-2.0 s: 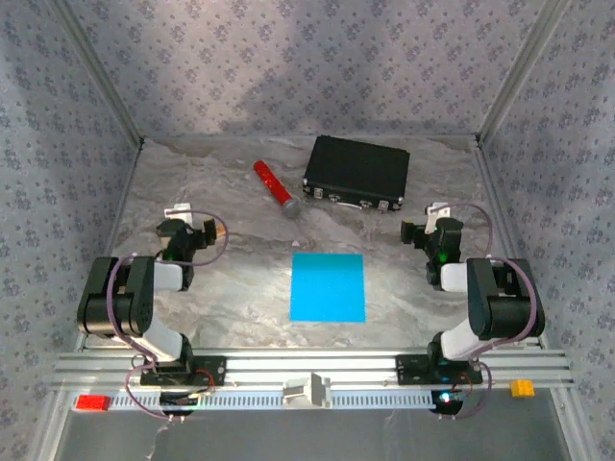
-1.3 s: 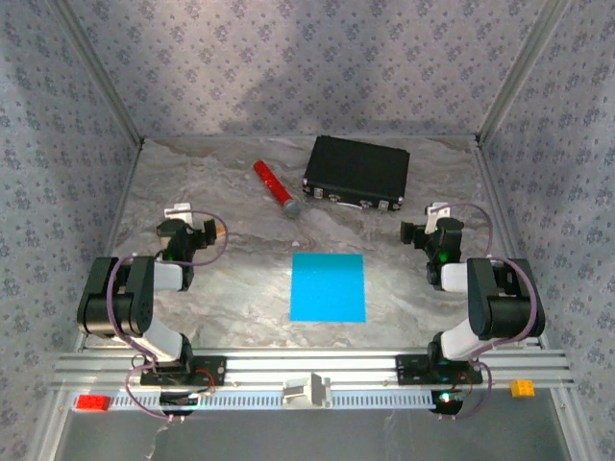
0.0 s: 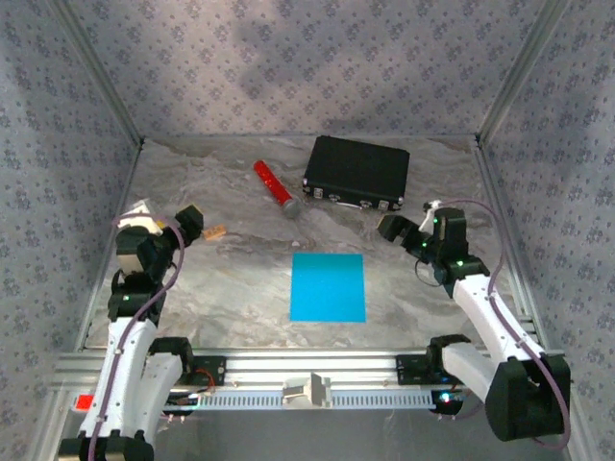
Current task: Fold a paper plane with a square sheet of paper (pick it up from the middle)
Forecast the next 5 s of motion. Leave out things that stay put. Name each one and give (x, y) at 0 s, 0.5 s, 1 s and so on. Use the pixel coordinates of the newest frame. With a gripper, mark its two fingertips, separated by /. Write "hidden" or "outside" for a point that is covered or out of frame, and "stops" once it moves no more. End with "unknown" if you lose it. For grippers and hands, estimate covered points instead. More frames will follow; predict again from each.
blue sheet of paper: (328, 287) (328, 287) (327, 287) (319, 283) (305, 276) stops
robot's left gripper: (164, 223)/(192, 208) (195, 239)/(218, 224) (216, 243)/(238, 232) (223, 244)/(245, 232) (247, 246)/(267, 238) (279, 259)/(304, 258) (291, 265)/(318, 268) (288, 268)/(316, 272) stops
robot's right gripper: (382, 223)/(405, 236) (347, 260)/(371, 269) (337, 271)/(359, 279) (325, 266)/(344, 276) (318, 251)/(334, 265) (359, 230)/(376, 247) (363, 237)/(383, 257) (363, 246)/(384, 266) stops

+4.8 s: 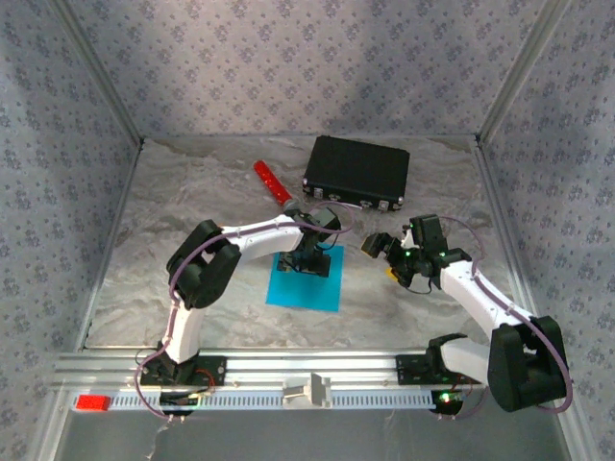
blue sheet of paper: (306, 276) (307, 276) (318, 264) (324, 267) (331, 269) (333, 271) (329, 273) stops
robot's left gripper: (290, 271)/(318, 275) (297, 271)/(314, 274) (310, 258)/(321, 258) (325, 253)/(332, 248) (329, 265)/(336, 259) (322, 271)/(332, 266) (311, 270)/(327, 266) (305, 271)/(320, 268) stops
robot's right gripper: (364, 250)/(385, 271) (365, 250)/(387, 271) (375, 241)/(397, 263) (377, 232)/(396, 252) (370, 237)/(388, 257) (366, 241)/(385, 260) (365, 242)/(383, 262) stops

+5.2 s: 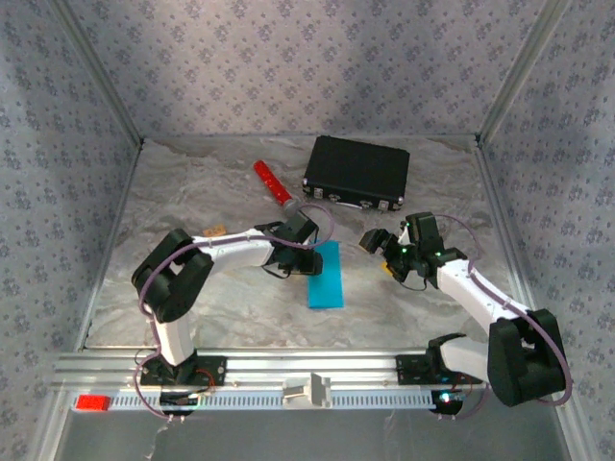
robot's right gripper: (361, 245)/(381, 265) (361, 245)/(380, 265) (360, 244)/(380, 264) (360, 244)/(380, 264) (360, 245)/(380, 264) (360, 245)/(379, 265) (356, 256)/(367, 266) (354, 265)/(359, 268) (357, 263)/(361, 267) (350, 268)/(351, 269) (336, 268)/(337, 268)

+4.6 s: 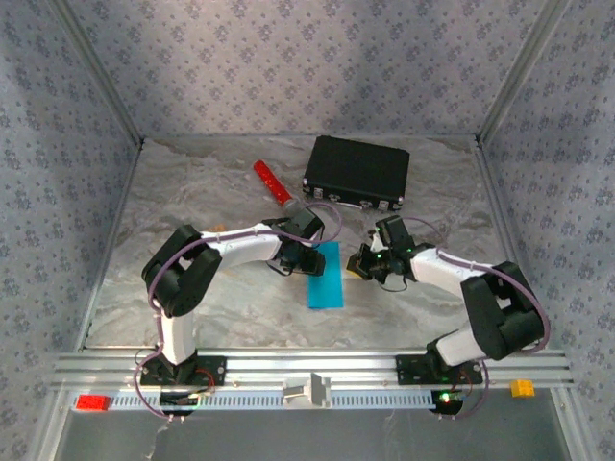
robot's left gripper: (301, 268)/(317, 270) (301, 268)/(317, 270) (301, 268)/(317, 271) (305, 256)/(323, 256) (326, 250)/(326, 249) (323, 259)/(323, 259) (316, 264)/(316, 264) (318, 257)/(319, 257) (318, 252)/(318, 252) (318, 250)/(319, 250) (316, 242)/(316, 242)
robot's right gripper: (347, 269)/(347, 269) (334, 268)/(335, 268) (331, 272)/(331, 272) (337, 271)/(338, 271) stops

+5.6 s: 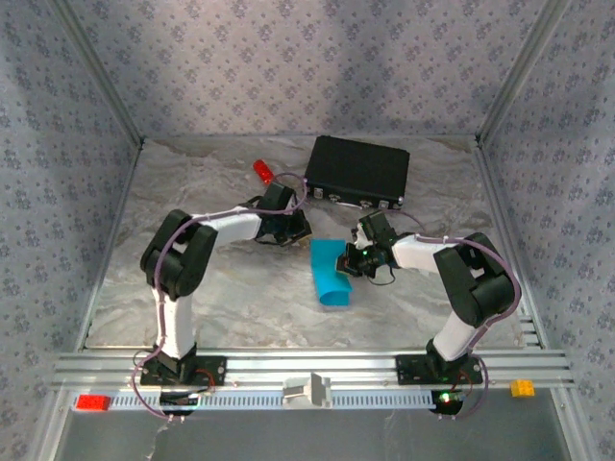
robot's left gripper: (308, 235)/(309, 234) (321, 257)/(322, 256) (321, 268)/(322, 268) (316, 270)/(318, 269) (320, 276)/(322, 275) (314, 281)/(316, 280) (322, 277)/(324, 276) (316, 287)/(317, 287) (322, 276)/(323, 276) (322, 293)/(323, 293) (320, 293)/(322, 292)

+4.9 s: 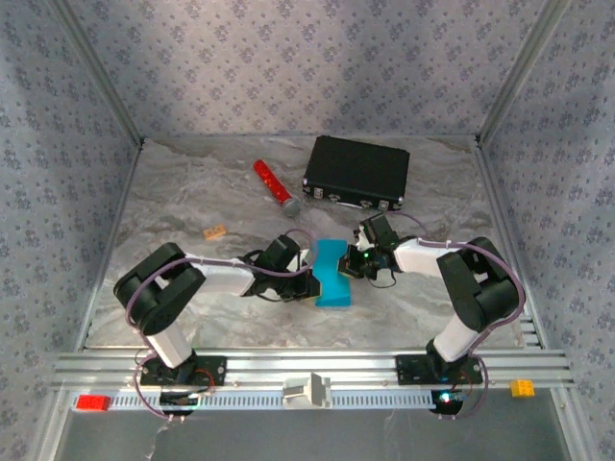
robot's left gripper: (319, 294)/(321, 294) (321, 296)/(323, 295) (316, 308)/(317, 308) (310, 295)/(312, 295) (320, 256)/(321, 255) (326, 249)/(328, 248) (325, 250)/(327, 250) (325, 250)/(327, 250) (326, 250)/(327, 249) (325, 250)/(329, 249) (319, 231)/(328, 228)
robot's right gripper: (340, 271)/(340, 271) (340, 271)/(340, 271) (340, 271)/(340, 271) (341, 270)/(341, 270) (352, 267)/(354, 268) (352, 289)/(358, 292) (348, 296)/(355, 301) (343, 292)/(350, 298) (341, 284)/(347, 290) (343, 281)/(344, 282) (342, 272)/(342, 273)

